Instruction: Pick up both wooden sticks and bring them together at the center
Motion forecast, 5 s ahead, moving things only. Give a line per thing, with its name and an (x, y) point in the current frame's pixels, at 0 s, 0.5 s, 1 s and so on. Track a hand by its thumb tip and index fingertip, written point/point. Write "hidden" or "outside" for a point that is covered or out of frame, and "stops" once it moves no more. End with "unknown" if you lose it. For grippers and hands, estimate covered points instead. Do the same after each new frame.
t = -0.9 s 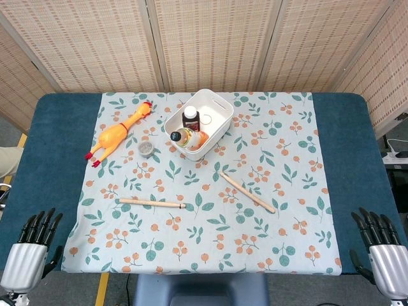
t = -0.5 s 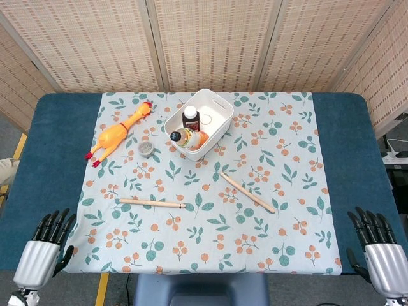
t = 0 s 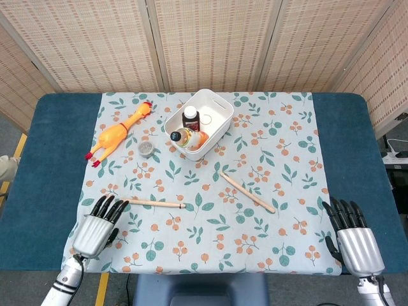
wooden drumstick: (152, 203) (152, 203) (152, 203) (150, 204) (149, 206) (150, 205) (148, 205) (141, 205) stops
wooden drumstick: (247, 193) (247, 193) (247, 193) (247, 193) (247, 193) (247, 193) (247, 193) (247, 193) (247, 193) (247, 194) (249, 203)
left robot hand: (117, 229)/(128, 201) (134, 216)/(147, 194) (141, 212)/(151, 195) (139, 210)/(146, 198) (139, 211)/(145, 199) (139, 211)/(146, 198) (135, 210)/(141, 199) (128, 209)/(133, 199) (126, 210)/(131, 199) stops
right robot hand: (327, 237)/(323, 202) (318, 227)/(312, 194) (319, 224)/(313, 192) (321, 225)/(314, 192) (321, 226)/(314, 193) (317, 223)/(310, 191) (295, 215)/(289, 188) (270, 208)/(265, 189) (260, 205)/(257, 191) (259, 204)/(258, 192) (263, 205)/(263, 194)

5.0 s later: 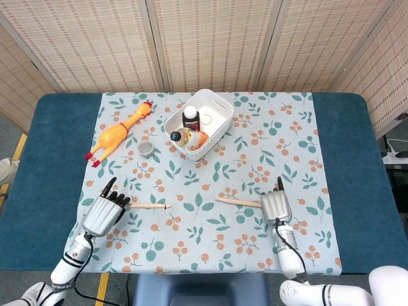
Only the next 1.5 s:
wooden drumstick: (138, 206) (136, 204) (139, 197) (165, 197)
wooden drumstick: (249, 203) (248, 202) (234, 204) (217, 204)
left robot hand: (124, 210)/(129, 199) (123, 208)/(127, 197) (128, 203)/(130, 192) (152, 204)/(154, 192)
right robot hand: (263, 205)/(263, 194) (262, 204)/(262, 192) (255, 208)/(252, 193) (242, 208)/(238, 193)

